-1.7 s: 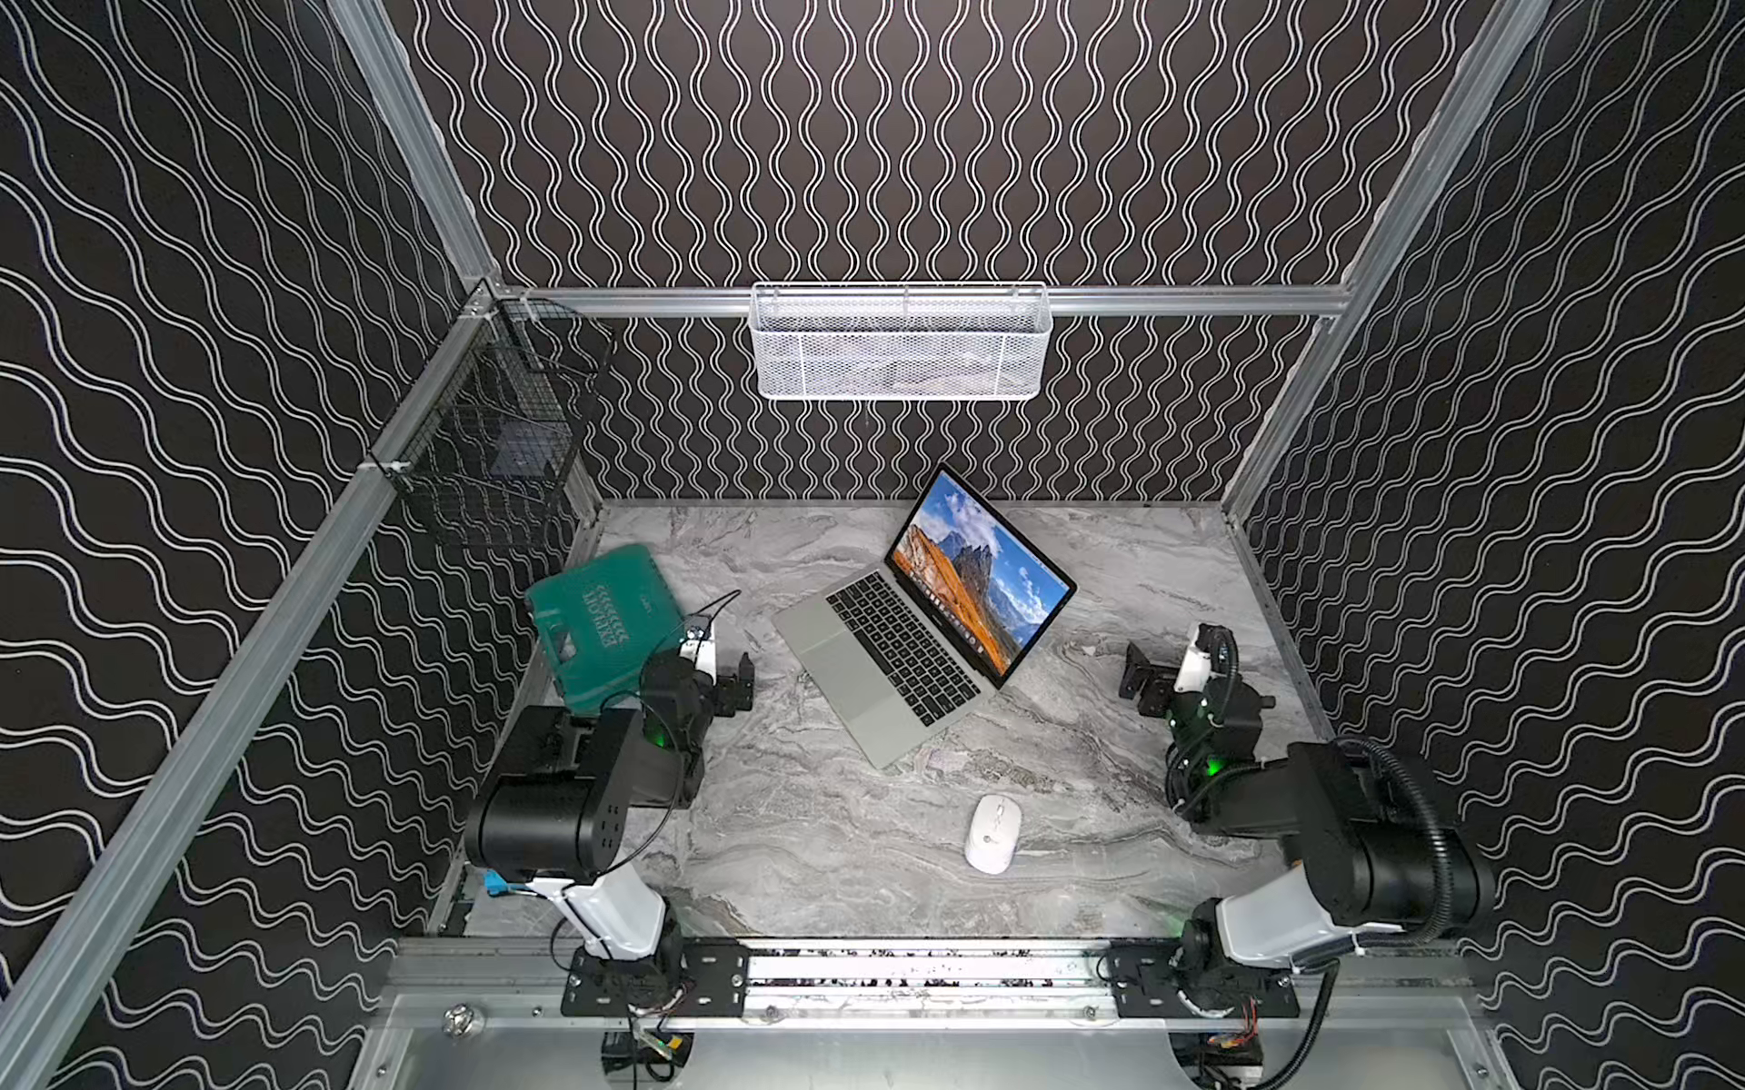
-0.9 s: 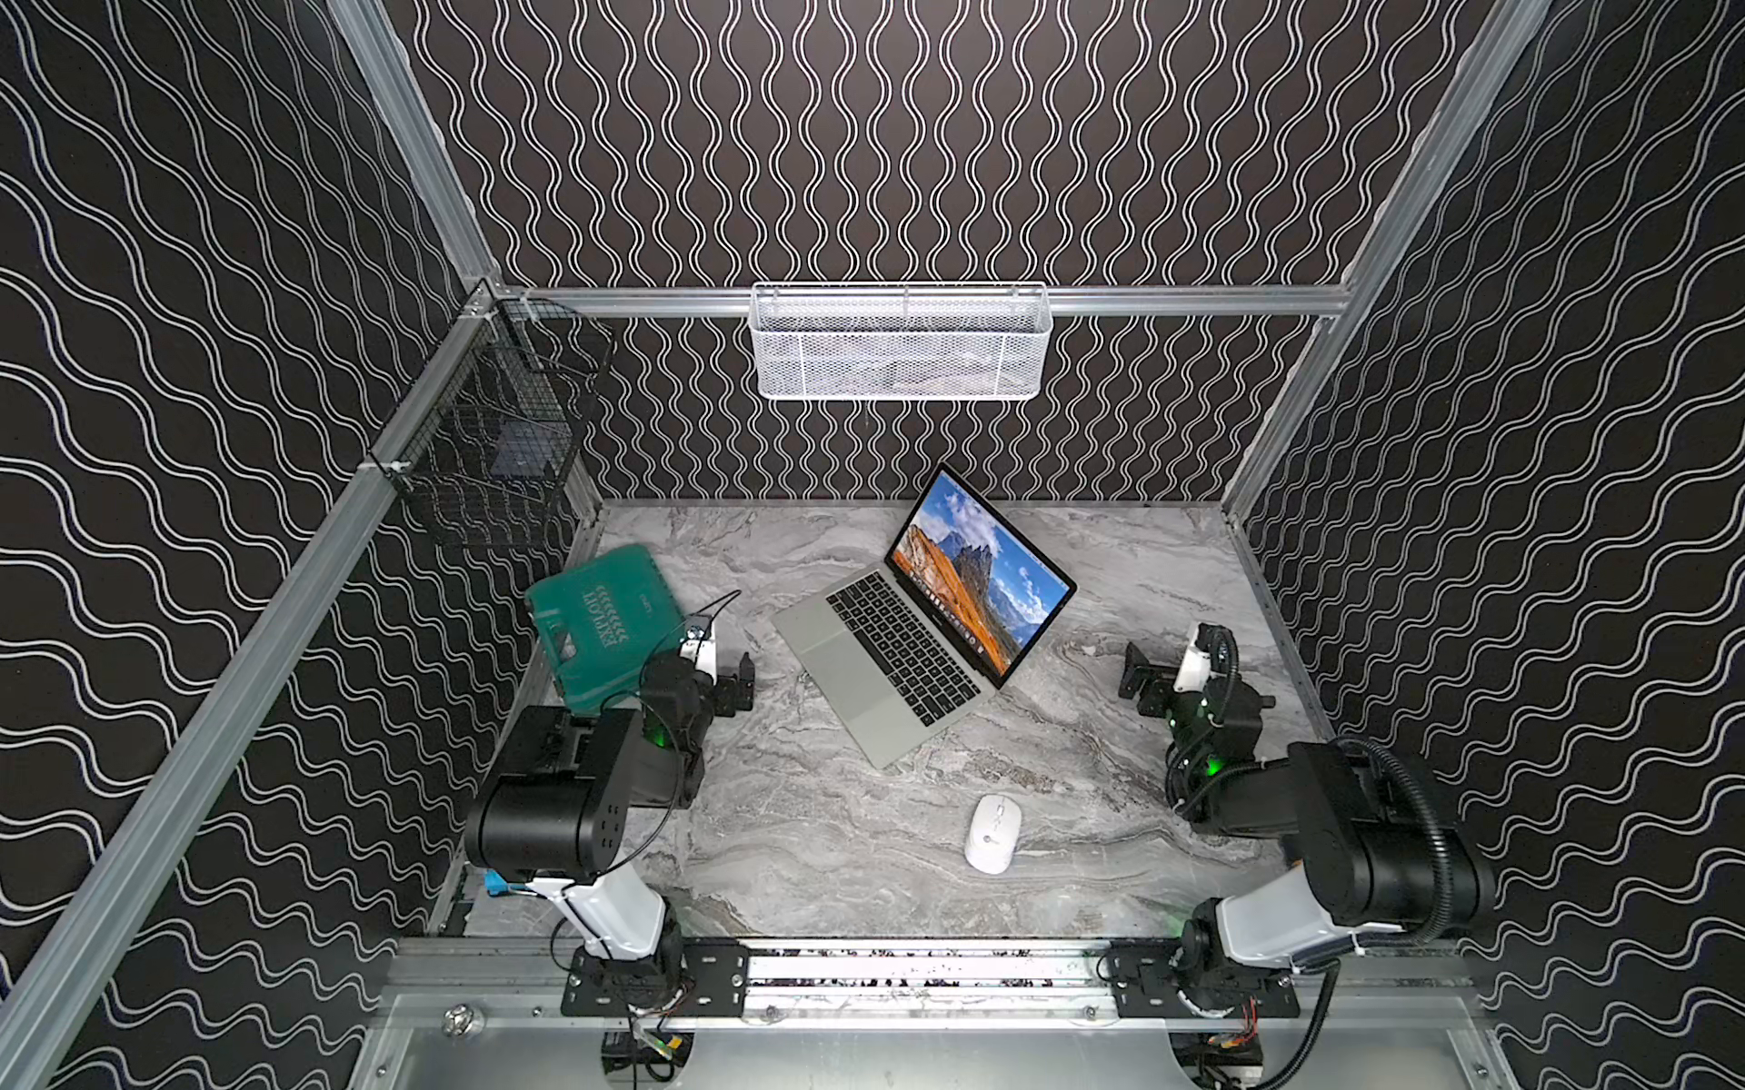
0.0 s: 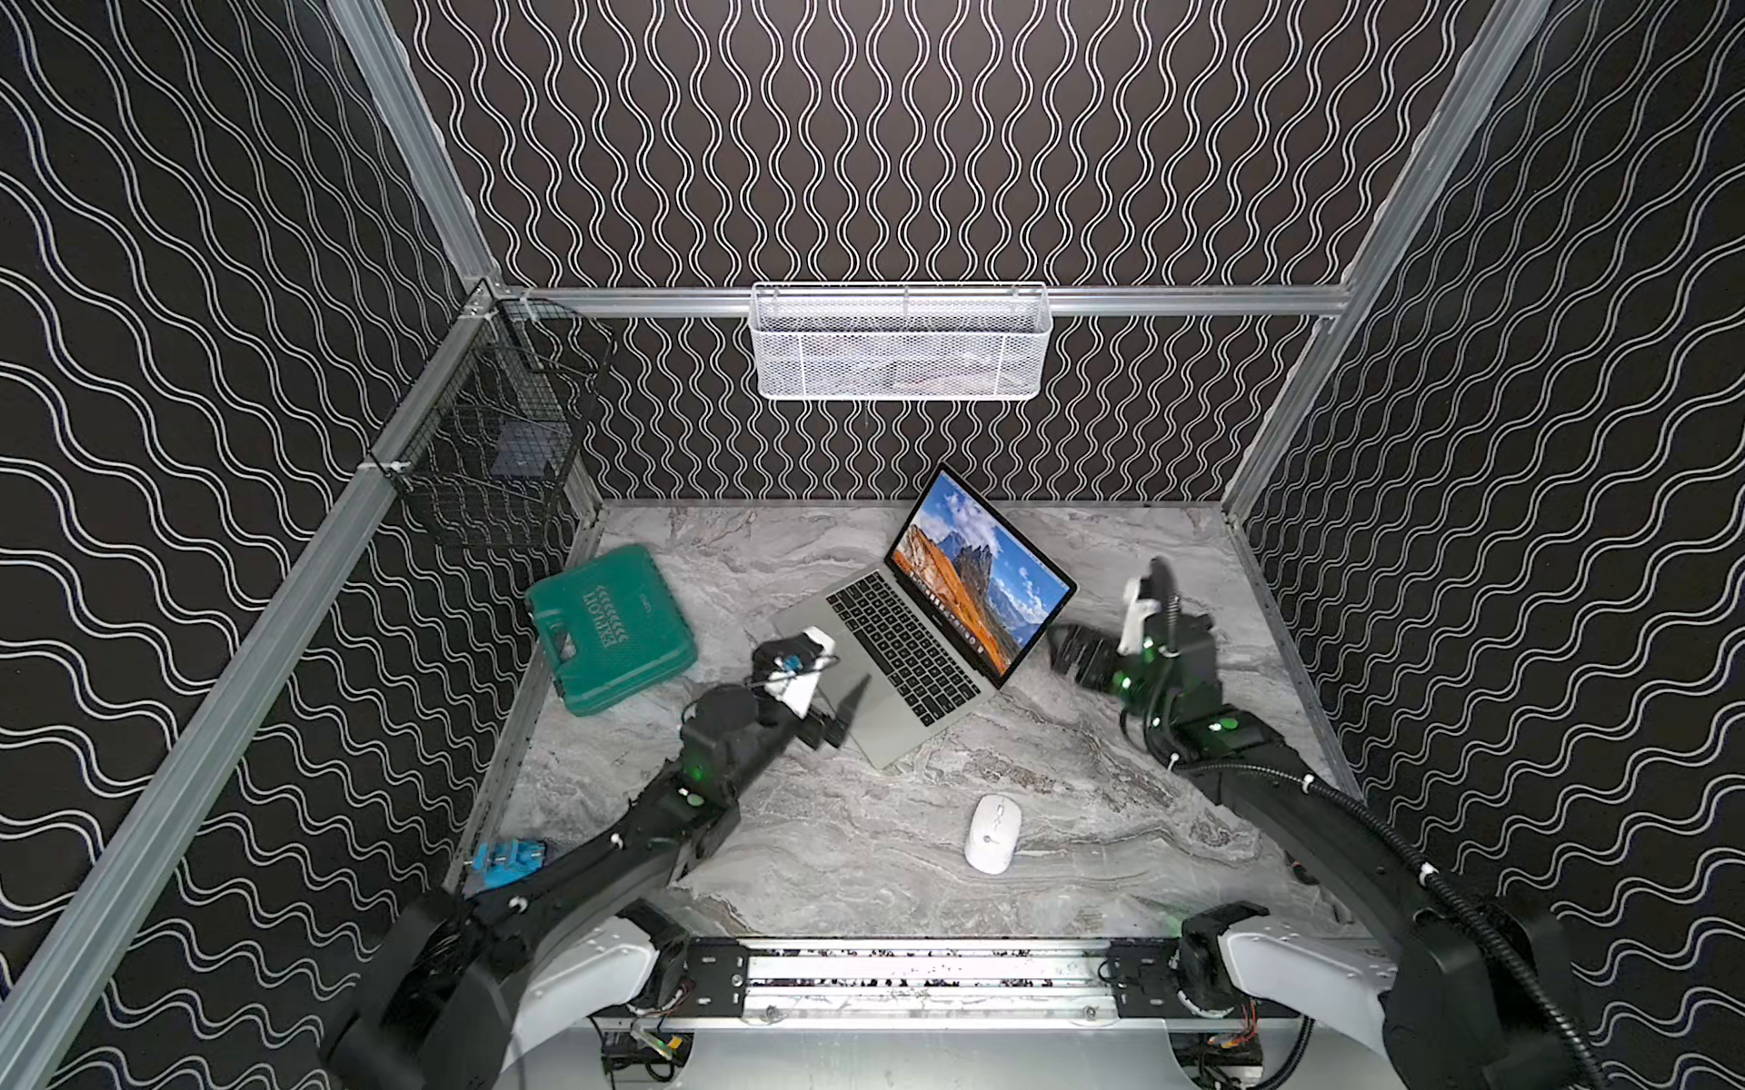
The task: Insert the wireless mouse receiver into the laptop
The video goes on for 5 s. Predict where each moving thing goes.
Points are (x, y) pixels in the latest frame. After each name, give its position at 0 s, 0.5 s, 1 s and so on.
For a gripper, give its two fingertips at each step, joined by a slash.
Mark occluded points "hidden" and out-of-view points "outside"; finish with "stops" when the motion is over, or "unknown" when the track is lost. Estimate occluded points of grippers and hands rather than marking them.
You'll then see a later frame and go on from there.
white wireless mouse: (992, 834) hidden hidden hidden (935, 837) (927, 851) (929, 832) (931, 802) (925, 789) stops
robot's left gripper: (810, 635)/(867, 676) (860, 737)/(908, 794) (845, 742)/(896, 798) (882, 797)/(882, 891) (933, 829)/(916, 893) (936, 833)/(923, 883) (924, 852)/(923, 858) (926, 779)/(930, 790) (913, 781)/(918, 788) stops
robot's right gripper: (1051, 628)/(1108, 645) (965, 828)/(1034, 849) (986, 847)/(1027, 855) (945, 828)/(975, 814) (934, 864)/(944, 845) (937, 876)/(942, 859) (937, 877)/(943, 859) (952, 814)/(977, 776) (936, 805)/(952, 778) (927, 807)/(938, 788) (926, 810)/(937, 795)

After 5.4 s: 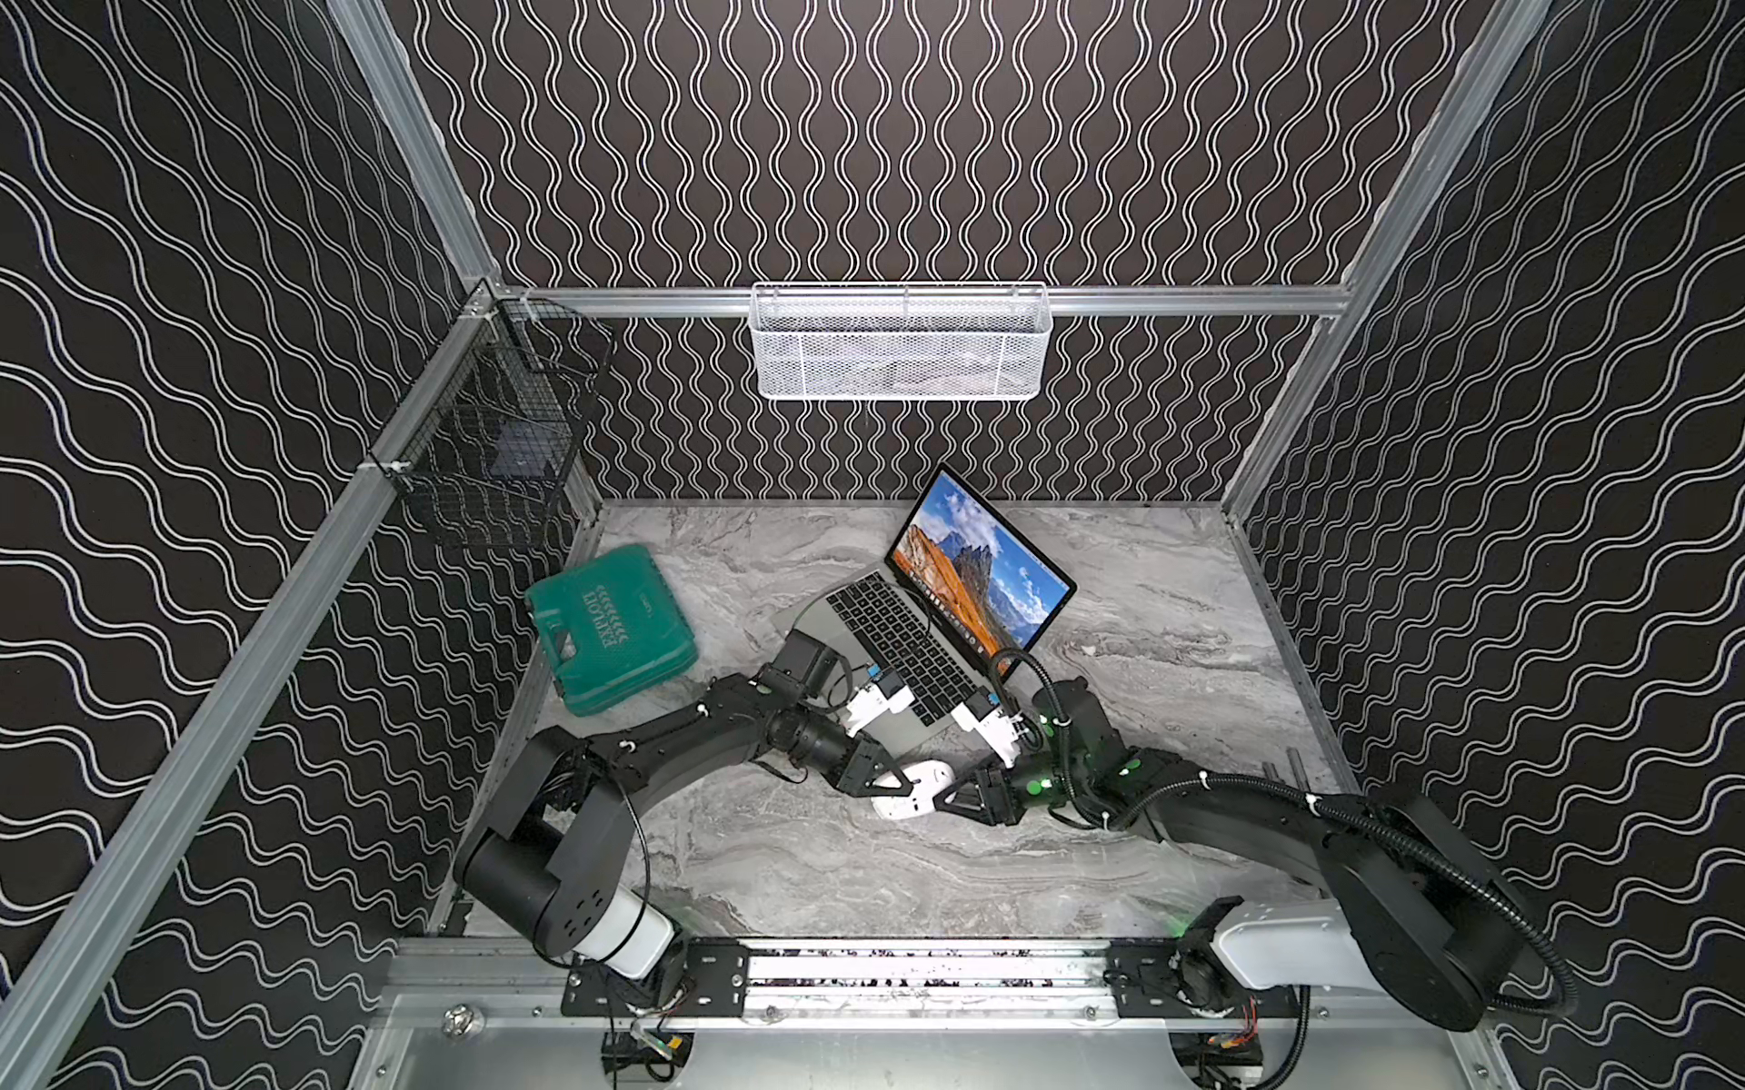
white battery cover: (930, 790) (927, 790) (927, 790) (929, 789) (947, 773) (968, 755) hidden hidden (1012, 820) stops
small USB receiver: hidden hidden hidden hidden hidden (903, 755) hidden (924, 788) (930, 801) stops
robot's left gripper: (902, 783)/(908, 788) (900, 783)/(906, 788) (902, 786)/(908, 790) (899, 786)/(906, 790) (899, 780)/(905, 784) (873, 763)/(881, 767) (871, 766)/(880, 770) (900, 806)/(907, 811) stops
robot's right gripper: (934, 802)/(942, 794) (944, 793)/(949, 790) (944, 790)/(950, 786) (942, 785)/(946, 781) (941, 781)/(942, 780) (999, 782)/(1003, 780) (966, 833)/(1006, 816) (936, 776)/(953, 771) (931, 792)/(943, 787) (932, 806)/(939, 803) (925, 816)/(933, 813)

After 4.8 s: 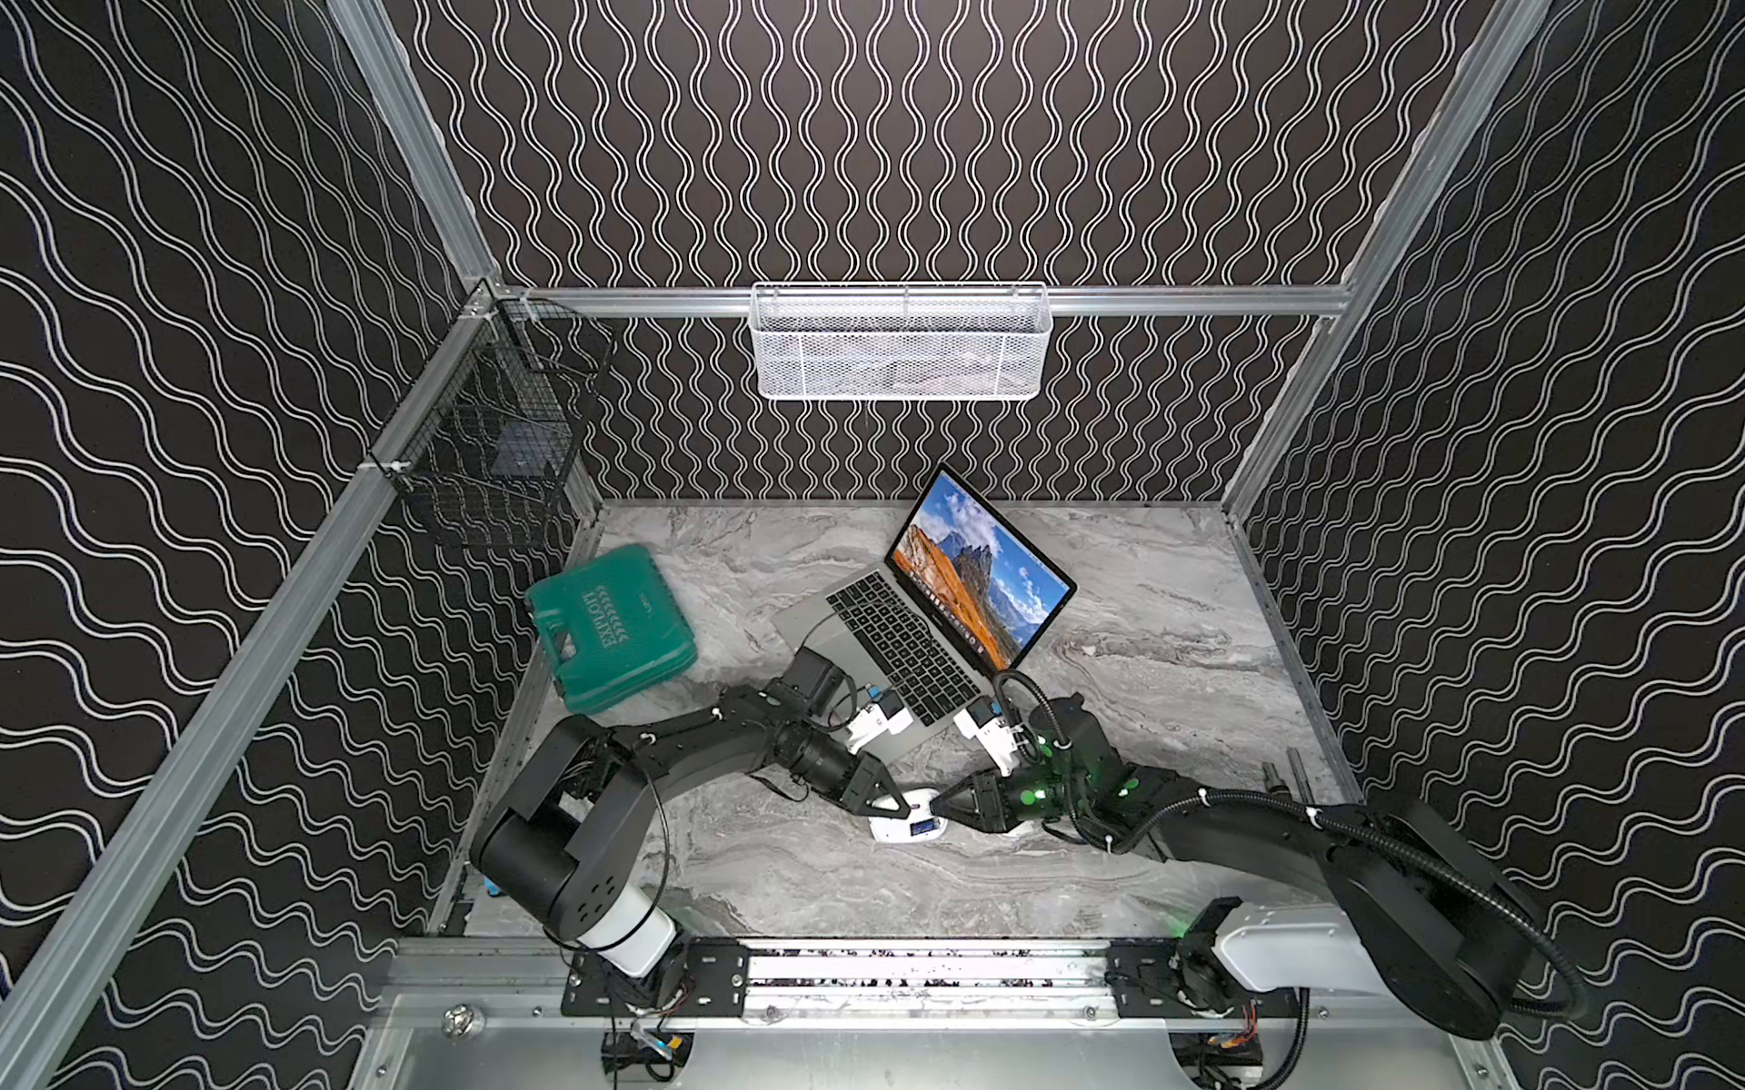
robot's right gripper: (930, 808)/(938, 804) (928, 816)/(934, 816) (926, 814)/(927, 813) (927, 793)/(939, 791) (927, 804)/(938, 802) (921, 814)/(930, 813) (917, 817)/(919, 818) (924, 767)/(936, 768) (921, 806)/(938, 807) stops

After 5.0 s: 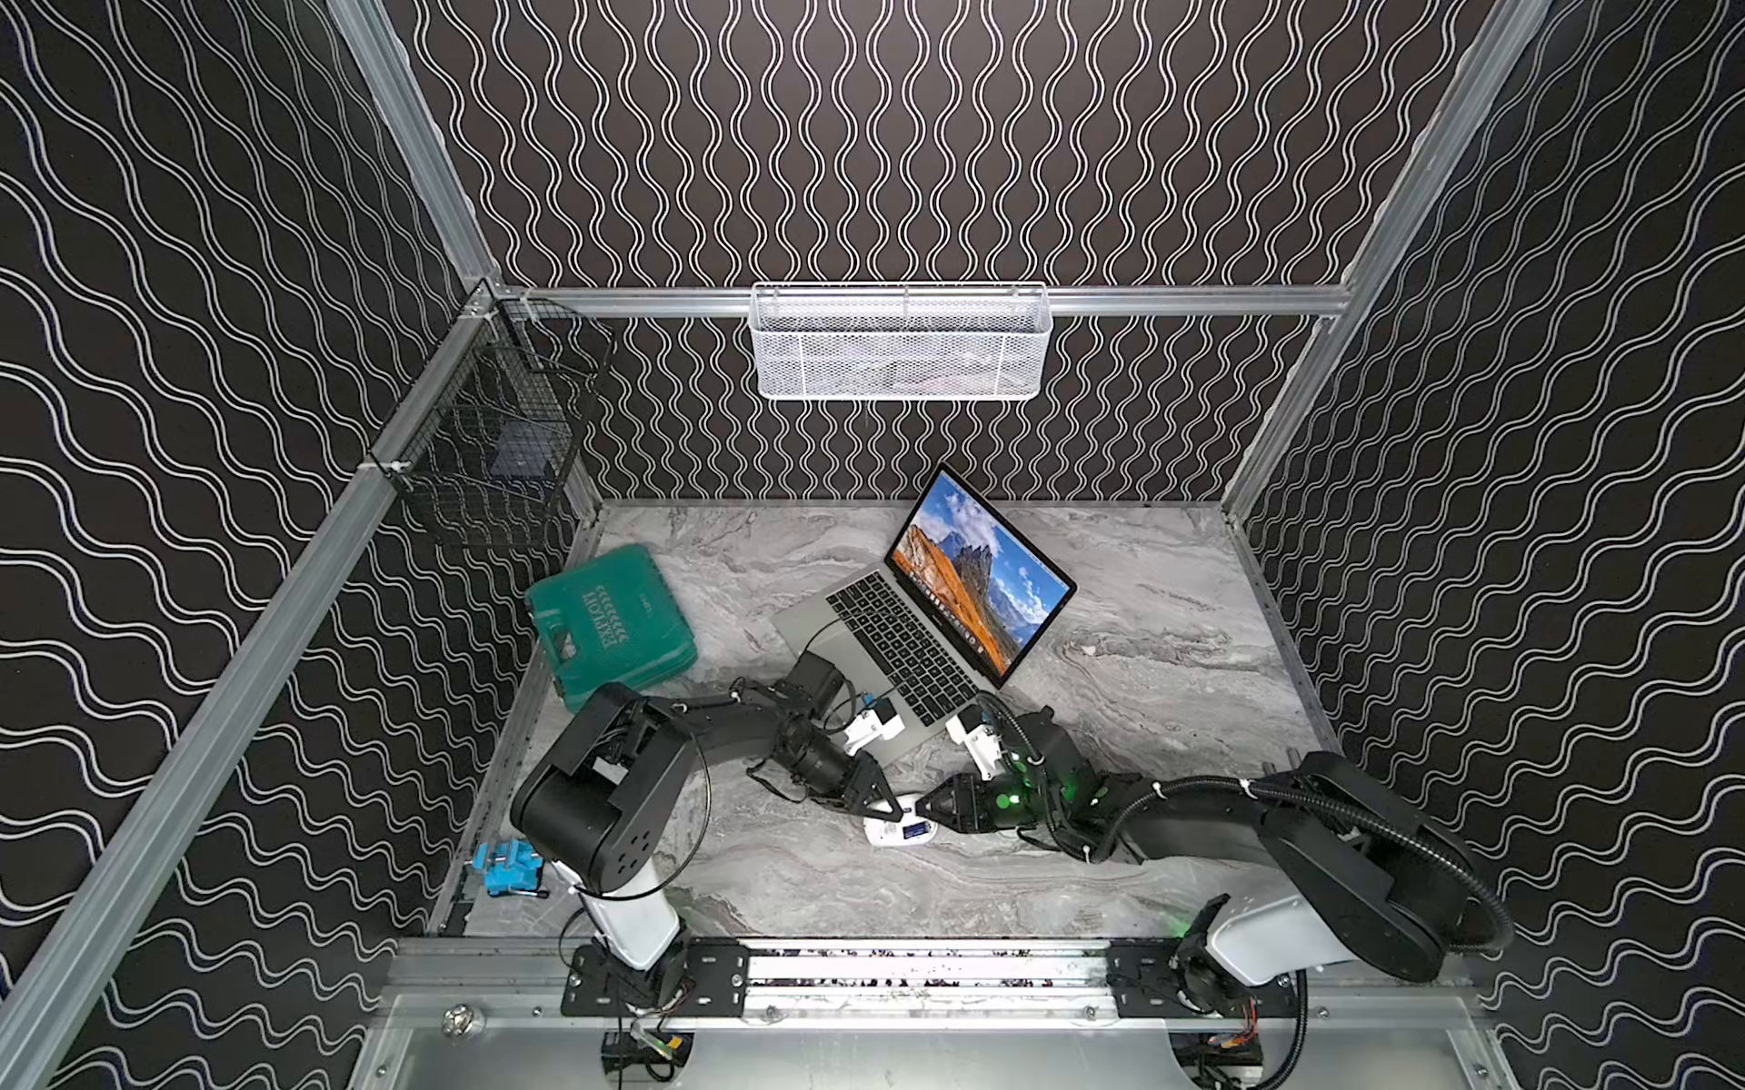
small USB receiver: (919, 812) hidden hidden (982, 845) hidden hidden hidden hidden hidden hidden hidden
robot's left gripper: (892, 816)/(900, 817) (887, 829)/(895, 829) (887, 813)/(896, 816) (863, 767)/(898, 788) (824, 721)/(869, 751) stops
robot's right gripper: (916, 809)/(928, 809) (905, 827)/(911, 828) (906, 793)/(915, 789) (954, 786)/(990, 780) (954, 847)/(980, 833) (967, 850)/(990, 836) (981, 839)/(1004, 830) (1022, 837)/(1045, 832) (1054, 863)/(1078, 860) (1054, 872)/(1070, 874) (1022, 840)/(1028, 843)

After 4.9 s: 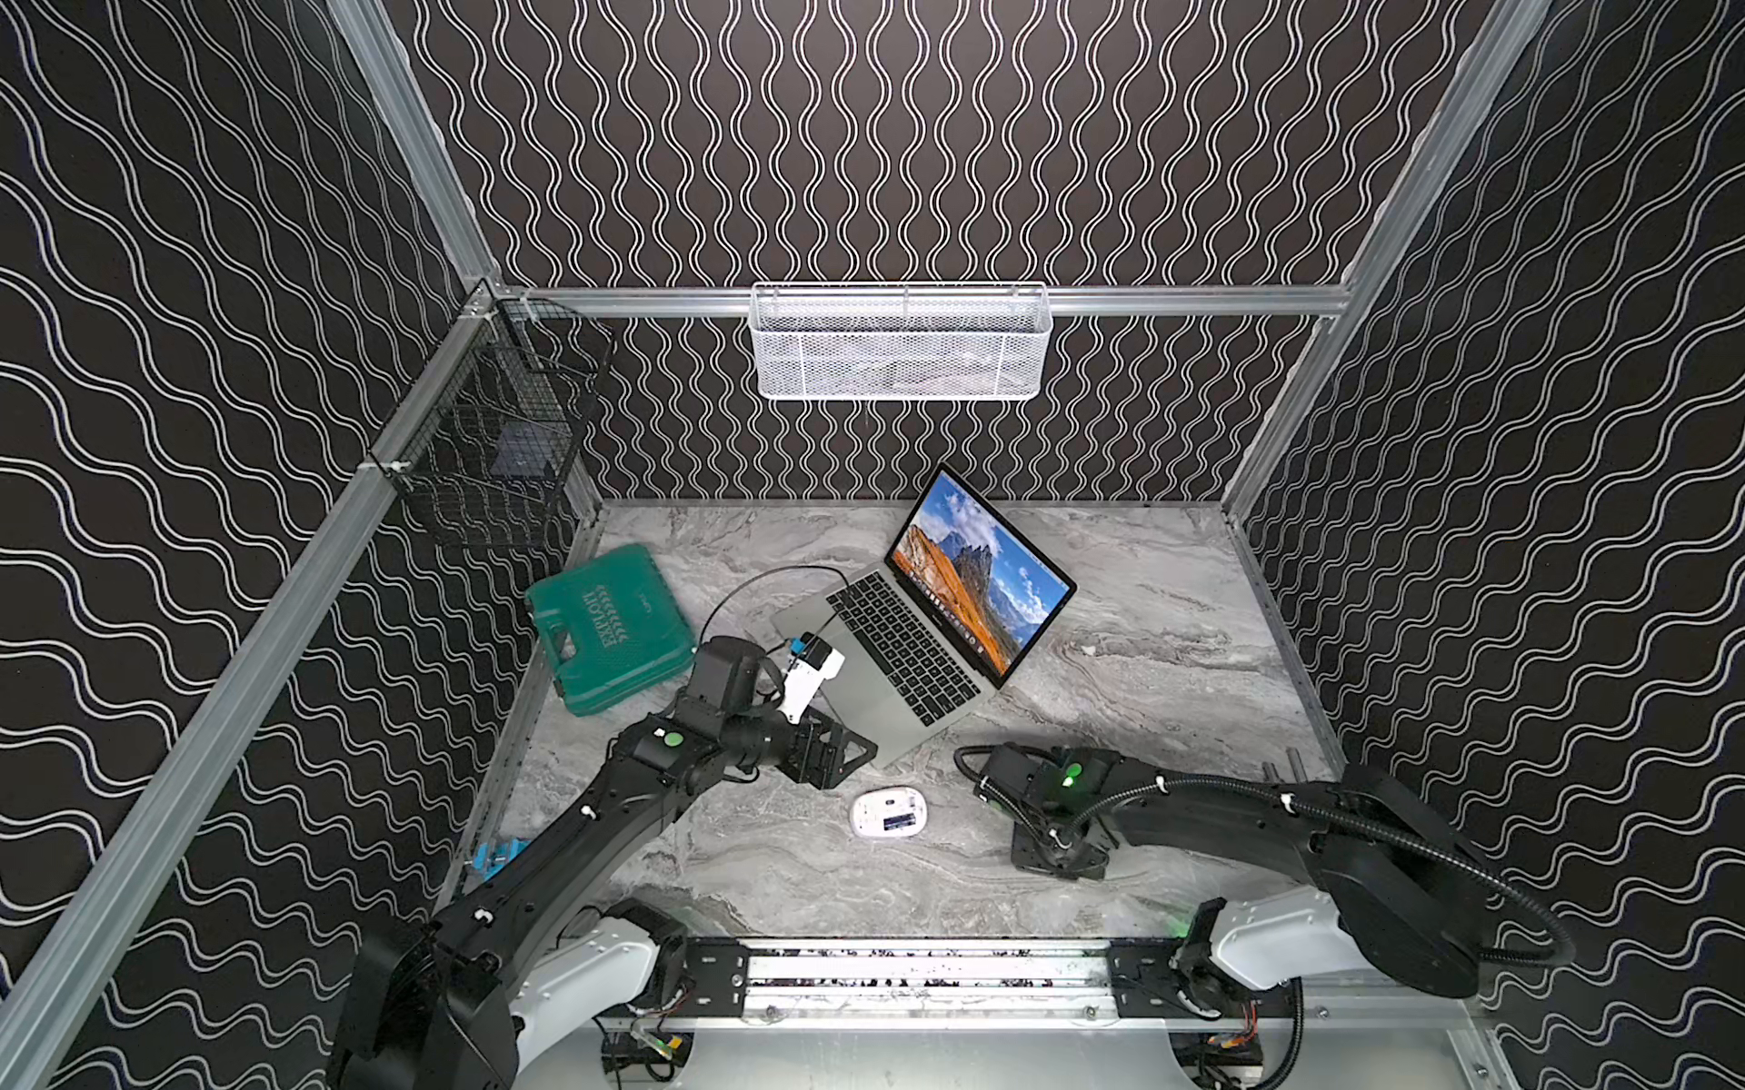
robot's left gripper: (833, 724)/(875, 750) (834, 725)/(875, 751) (824, 713)/(868, 742) (798, 700)/(847, 724) (785, 692)/(835, 714) stops
robot's right gripper: (1044, 862)/(1051, 863) (986, 799)/(1021, 815) (962, 808)/(997, 772) (1008, 824)/(999, 781) (1014, 825)/(1000, 791) (1009, 829)/(998, 808) (1009, 832)/(1001, 819) (992, 841)/(991, 827) (991, 836)/(1005, 803) (992, 824)/(1001, 792) (993, 833)/(997, 812)

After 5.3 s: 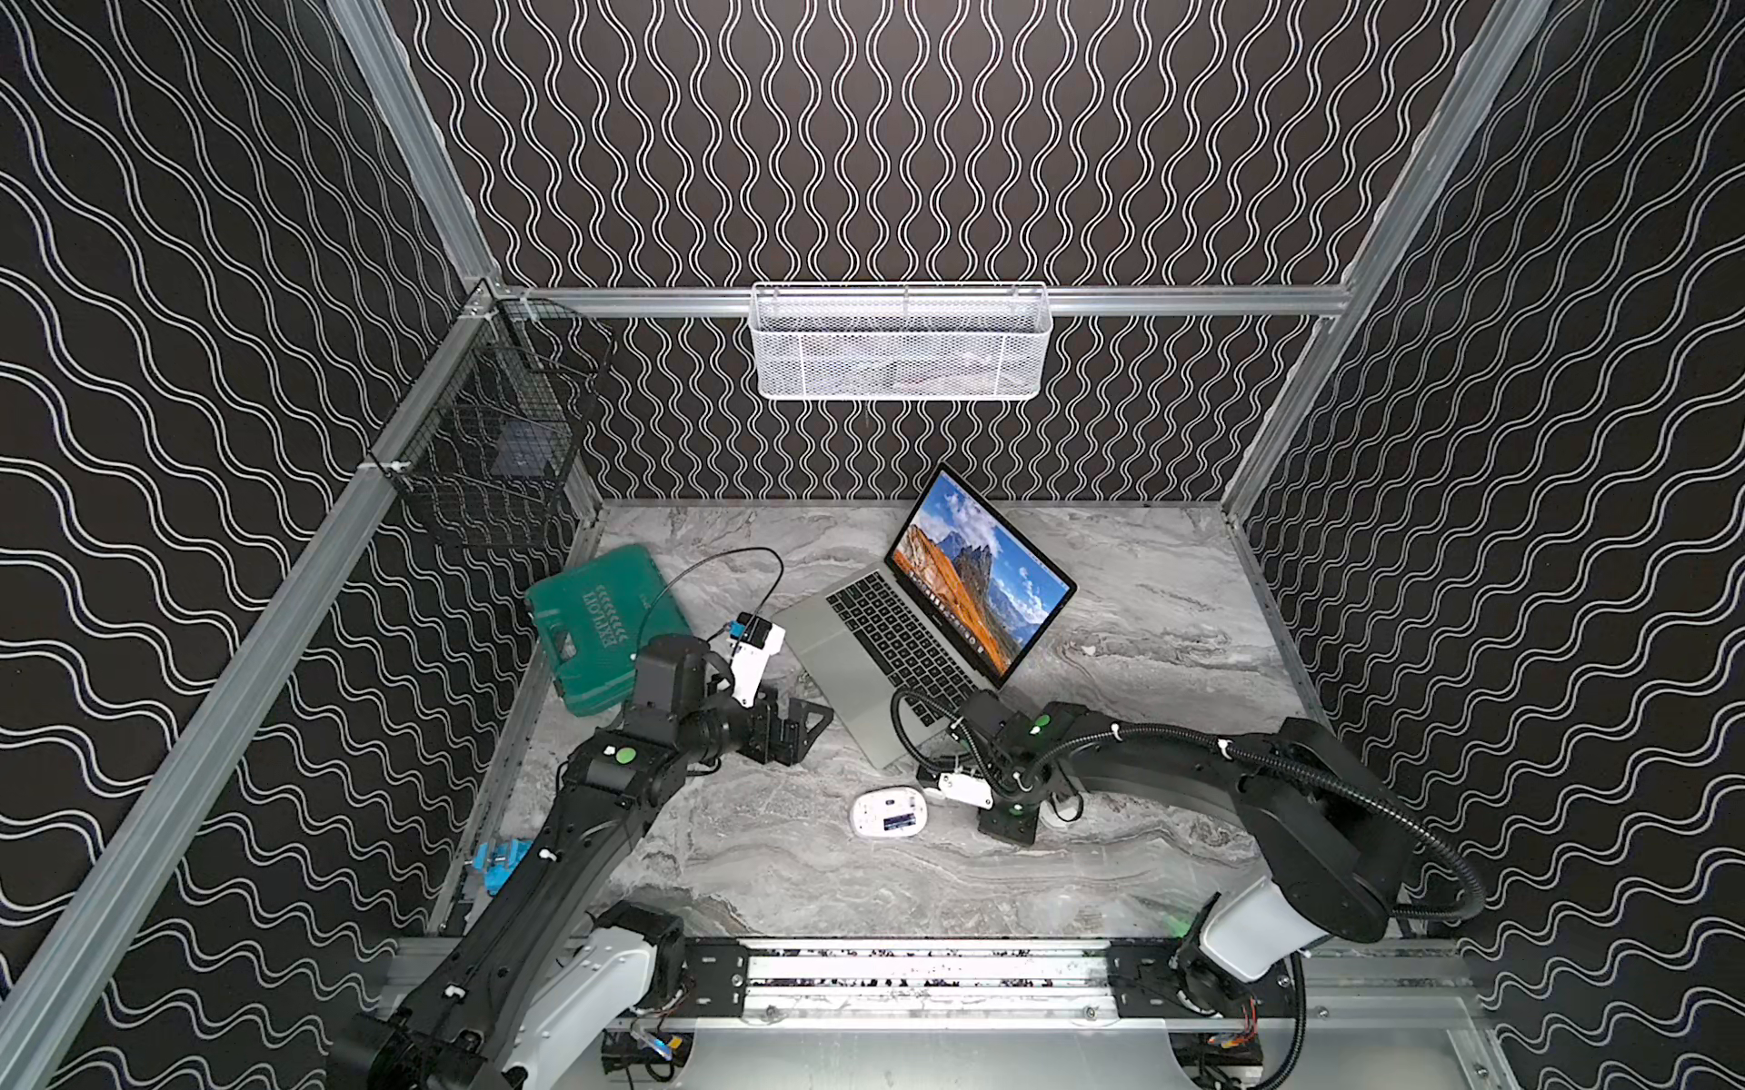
robot's left gripper: (778, 693)/(831, 714) (783, 673)/(829, 675) (794, 598)/(838, 599) (808, 599)/(850, 604) (801, 596)/(845, 605) (800, 598)/(845, 608) (801, 600)/(845, 609) (789, 602)/(834, 608) (776, 599)/(823, 604) (778, 616)/(822, 621) (806, 668)/(850, 668)
robot's right gripper: (994, 830)/(996, 819) (983, 798)/(986, 792) (997, 748)/(1002, 745) (981, 719)/(986, 717) (979, 720)/(985, 717) (973, 721)/(978, 719) (970, 718)/(975, 716) (955, 692)/(995, 682) (953, 720)/(991, 735) (941, 689)/(974, 701) (974, 641)/(1013, 651)

